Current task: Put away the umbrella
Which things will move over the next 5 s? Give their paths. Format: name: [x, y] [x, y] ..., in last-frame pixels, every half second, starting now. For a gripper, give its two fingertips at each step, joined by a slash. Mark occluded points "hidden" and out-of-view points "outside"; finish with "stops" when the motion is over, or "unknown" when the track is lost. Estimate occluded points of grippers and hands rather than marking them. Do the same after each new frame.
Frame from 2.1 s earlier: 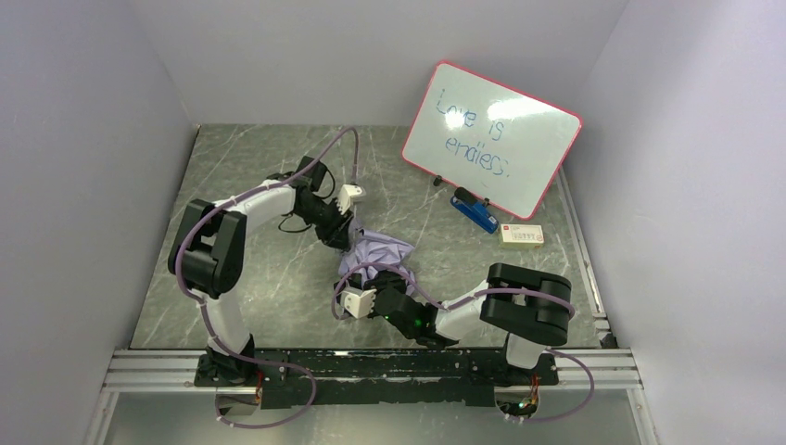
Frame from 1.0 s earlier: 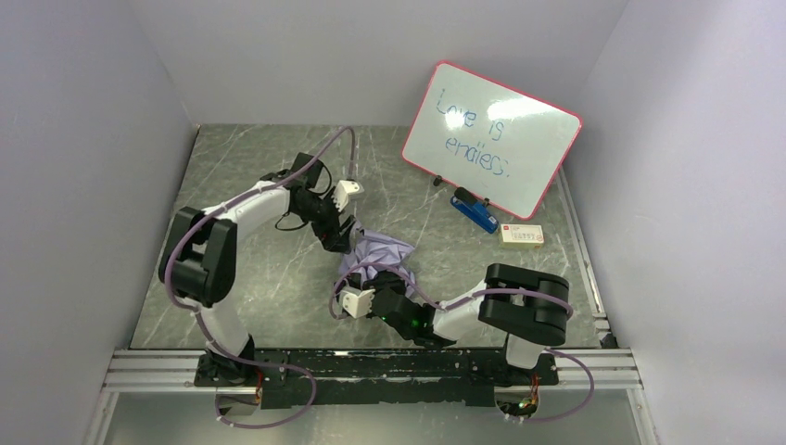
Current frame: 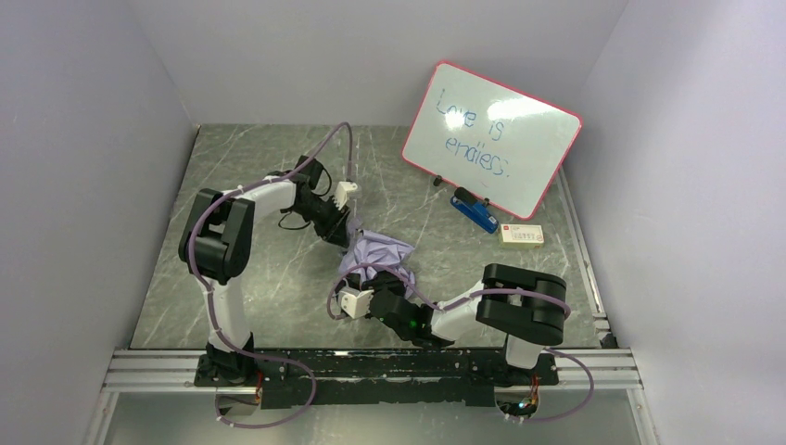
robot's left gripper: [347, 242]/[348, 245] [346, 232]/[346, 232] [339, 214]/[352, 229] [343, 214]/[356, 223] [346, 221]/[360, 231] [347, 231]/[359, 239] [356, 238]/[356, 239] [345, 213]/[345, 213] [328, 221]/[328, 221] [315, 250]/[316, 250] [306, 255]/[308, 271]

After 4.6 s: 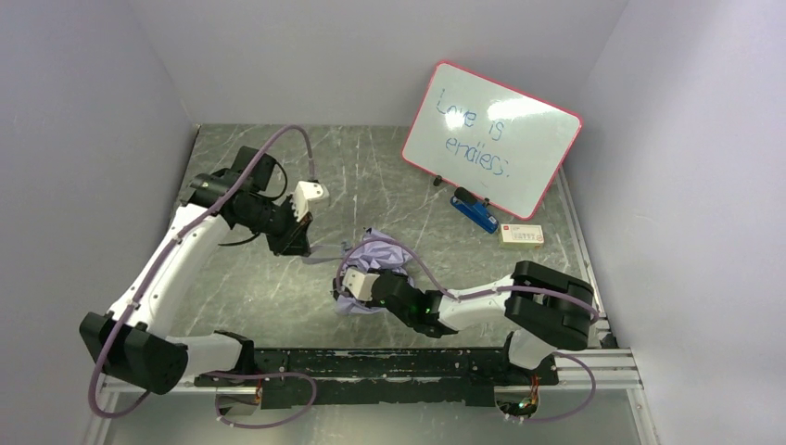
lavender folding umbrella: [375, 268] [374, 269] [373, 273] [372, 279] [372, 281] [372, 283] [372, 284] [370, 285] [368, 269] stops
robot's left gripper: [310, 251]/[310, 253] [304, 253]/[306, 270] [321, 218]/[327, 234] [354, 209]/[360, 236] [374, 239]/[377, 265] [370, 268]/[370, 293] [371, 282]/[371, 294] [369, 282]/[370, 289] [367, 258]/[370, 265] stops
robot's right gripper: [377, 281]/[381, 271] [377, 281]/[381, 271] [379, 285]/[380, 276] [378, 287]/[378, 279] [378, 287]/[378, 280] [378, 287]/[378, 279] [379, 287]/[379, 279] [382, 299]/[384, 277] [369, 306]/[376, 285] [335, 302]/[336, 279] [338, 281]/[329, 262]

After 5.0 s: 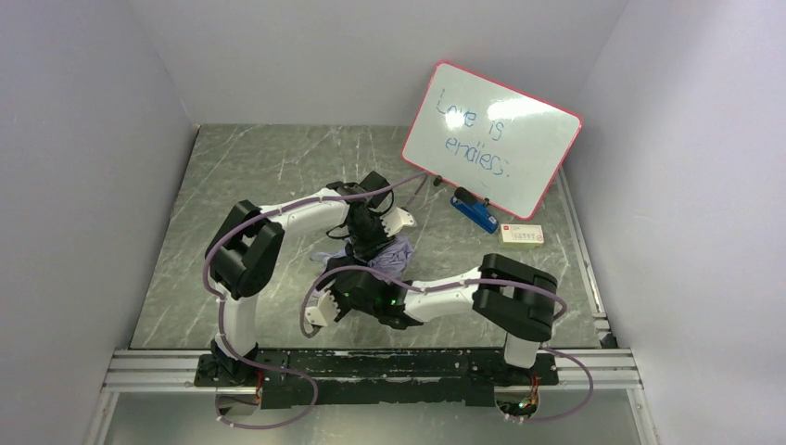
robot's left gripper: [367, 252]/[369, 259] [367, 252]/[369, 259] [367, 252]/[369, 259] [367, 253]/[369, 260] [367, 253]/[369, 260] [366, 250]/[368, 257] [359, 238]/[361, 246] [360, 237]/[362, 246] [362, 242]/[363, 250] stops
robot's right gripper: [337, 279]/[328, 260] [326, 261]/[322, 254] [336, 269]/[336, 269] [367, 295]/[367, 295] [374, 339]/[373, 337] [386, 318]/[386, 309] [423, 245]/[437, 239] [427, 235]/[444, 234] [412, 214]/[433, 202] [397, 235]/[404, 209] [386, 262]/[383, 236]

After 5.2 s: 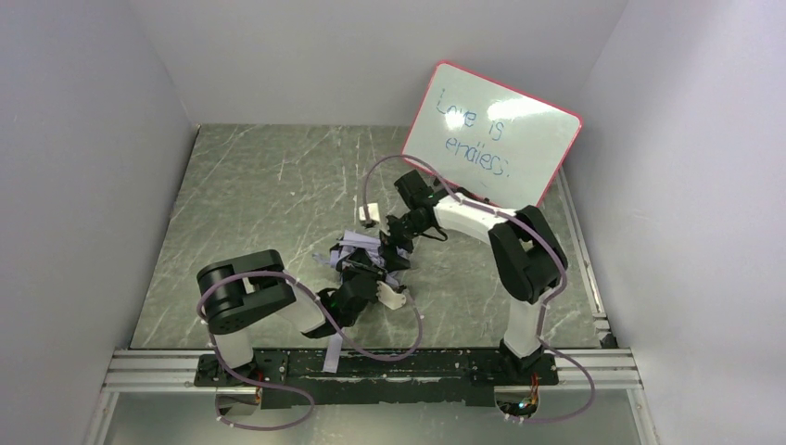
robot's left gripper: [362, 247]/[362, 254] [359, 246]/[359, 255] [363, 224]/[369, 255] [304, 190]/[329, 220] [291, 197]/[318, 223] [304, 187]/[322, 208] [353, 215]/[358, 240] [350, 238]/[350, 263] [351, 247]/[351, 262] [350, 254]/[350, 260] [353, 254]/[354, 260]
robot's right gripper: [383, 272]/[379, 246] [376, 265]/[375, 254] [376, 258]/[377, 246] [379, 249]/[380, 236] [379, 249]/[380, 235] [378, 252]/[379, 238] [378, 255]/[379, 242] [378, 255]/[378, 242] [377, 255]/[378, 242] [378, 255]/[378, 242] [387, 245]/[399, 232]

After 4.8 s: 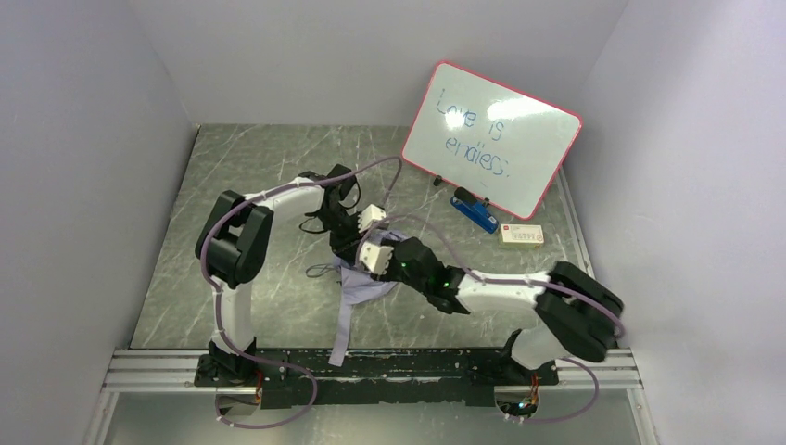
lavender folding umbrella: [367, 264] [365, 245] [358, 228] [357, 227] [356, 226] [354, 226] [352, 225] [349, 224] [345, 220] [343, 214] [342, 214]
robot's left gripper: [354, 256]/[354, 263] [347, 240]/[350, 246] [338, 226]/[342, 232] [337, 226]/[342, 232] [335, 224]/[339, 230] [334, 224]/[339, 230] [333, 223]/[338, 229] [328, 220]/[333, 226] [323, 216]/[328, 222] [319, 208]/[325, 213] [319, 206]/[324, 212]
robot's right gripper: [385, 258]/[391, 242] [393, 250]/[410, 242] [354, 292]/[376, 284] [356, 302]/[378, 293] [364, 303]/[382, 296] [373, 293]/[375, 293] [393, 282]/[393, 282] [413, 282]/[413, 282] [414, 293]/[415, 293] [412, 305]/[413, 305] [409, 315]/[409, 315]

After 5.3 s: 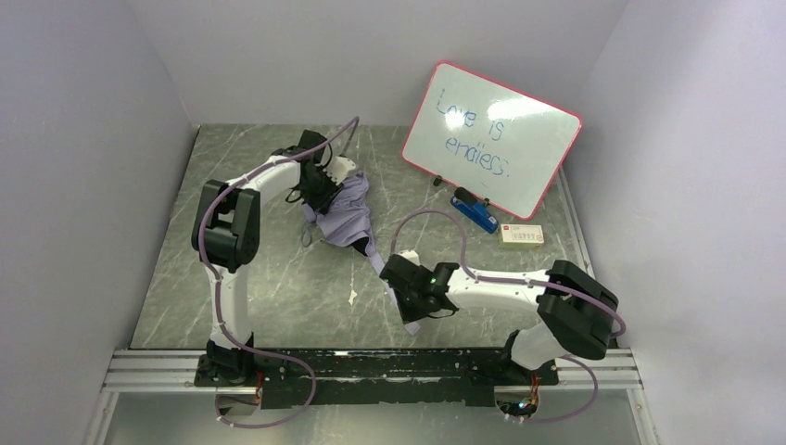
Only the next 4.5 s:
lavender folding umbrella: [341, 214] [345, 216] [348, 217] [363, 230] [371, 238] [379, 246] [382, 244] [383, 242] [383, 246] [382, 250]
robot's left gripper: [319, 205]/[324, 211] [325, 204]/[330, 212] [328, 204]/[332, 211] [341, 212]/[345, 220] [354, 226]/[356, 235] [362, 239]/[362, 247] [363, 243]/[363, 244] [363, 243]/[363, 244] [364, 242]/[363, 245] [351, 211]/[360, 228]
robot's right gripper: [408, 321]/[408, 321] [405, 327]/[412, 325] [426, 324]/[438, 321] [425, 275]/[442, 276] [456, 222]/[480, 231] [433, 192]/[458, 190] [403, 210]/[415, 186] [388, 248]/[390, 223] [389, 251]/[389, 234] [389, 240]/[389, 238]

